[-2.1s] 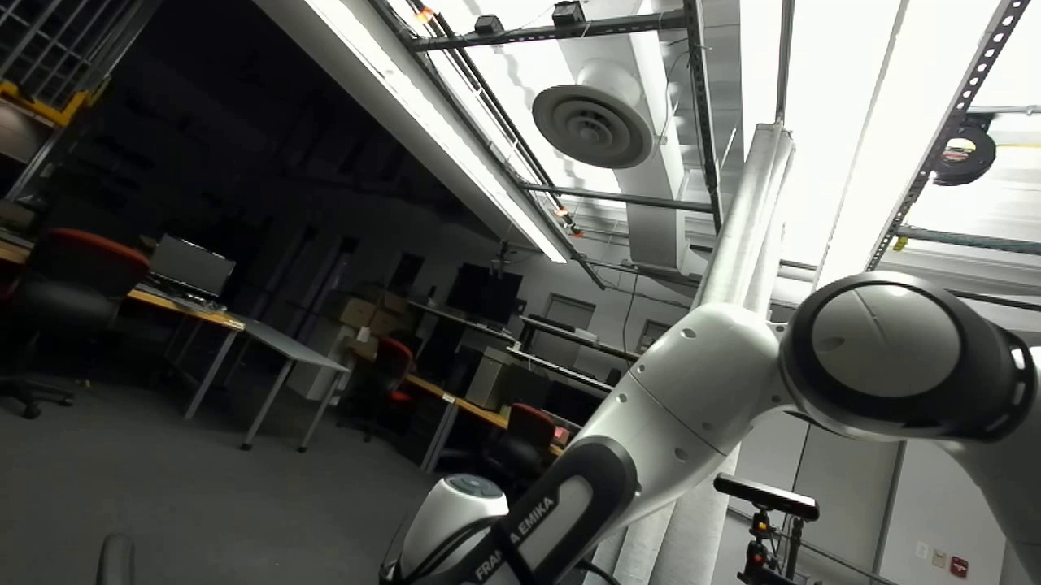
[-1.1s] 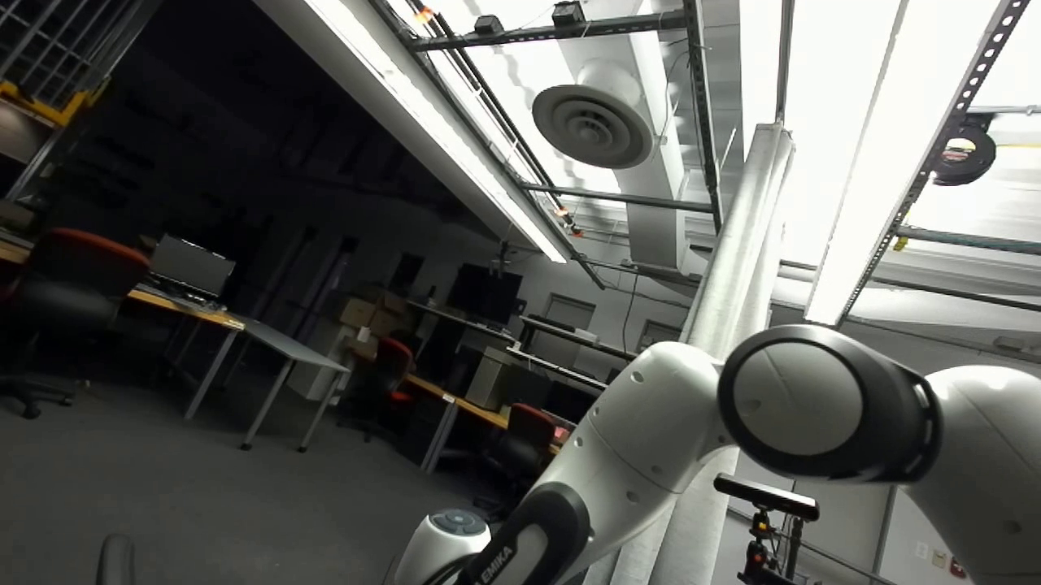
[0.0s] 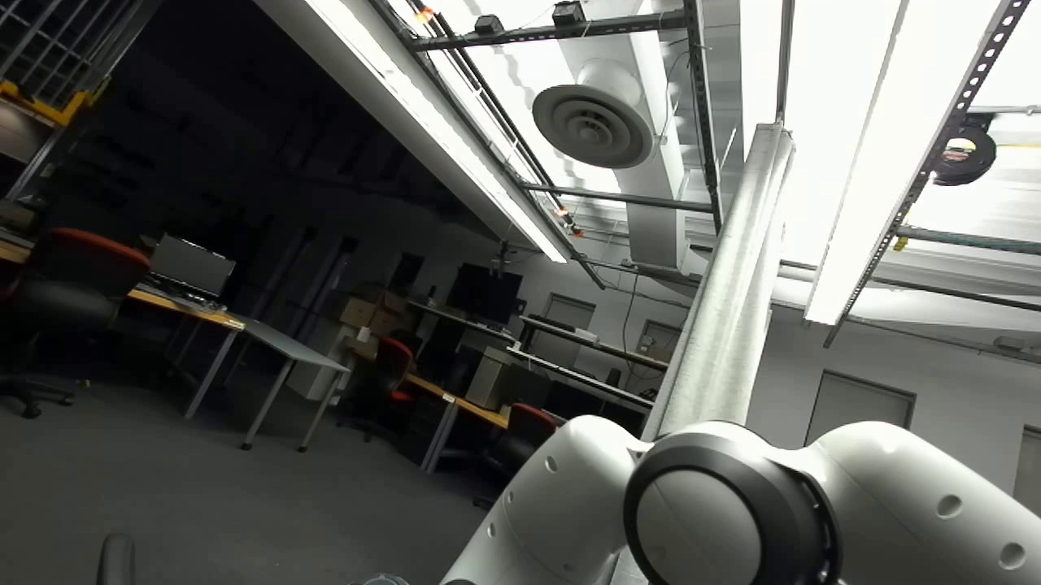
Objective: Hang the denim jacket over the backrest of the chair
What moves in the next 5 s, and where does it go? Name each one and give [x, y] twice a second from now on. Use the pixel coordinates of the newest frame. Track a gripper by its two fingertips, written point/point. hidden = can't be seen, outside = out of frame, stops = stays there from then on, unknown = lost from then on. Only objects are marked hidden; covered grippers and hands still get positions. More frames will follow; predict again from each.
blue denim jacket: hidden hidden hidden [355, 574] [340, 556] [307, 518] [263, 475] [228, 437] [217, 400] [188, 432] [121, 543]
gripper: outside outside outside outside [374, 526]/[369, 525] [361, 429]/[357, 428] [350, 338]/[346, 337] [335, 262]/[332, 260] [325, 212]/[323, 208] [367, 157]/[367, 152] [386, 238]/[402, 220]

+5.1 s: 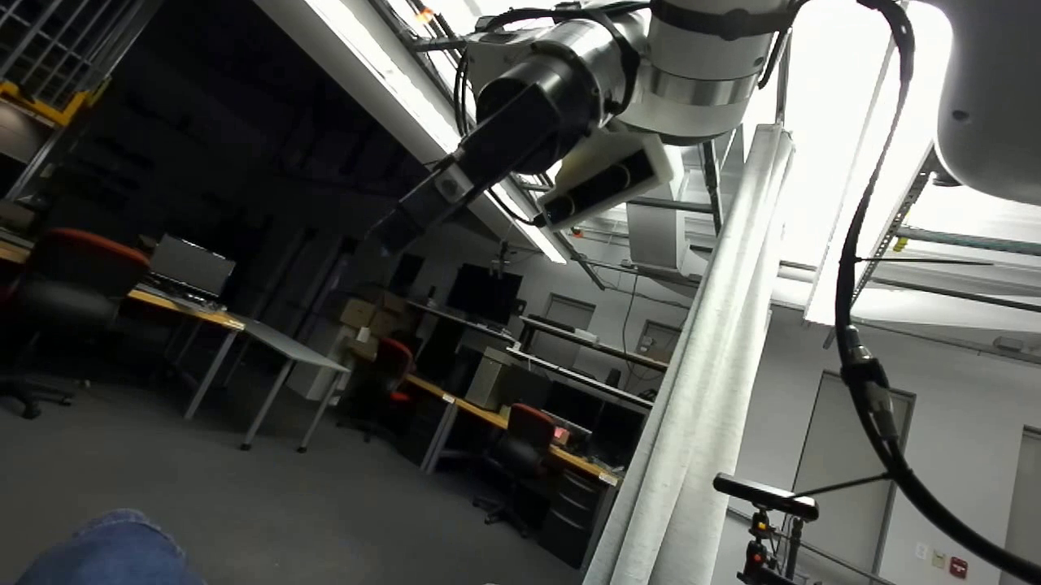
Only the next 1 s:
gripper: [389, 248]/[412, 229] [432, 315]/[510, 308] [463, 374]/[523, 371]

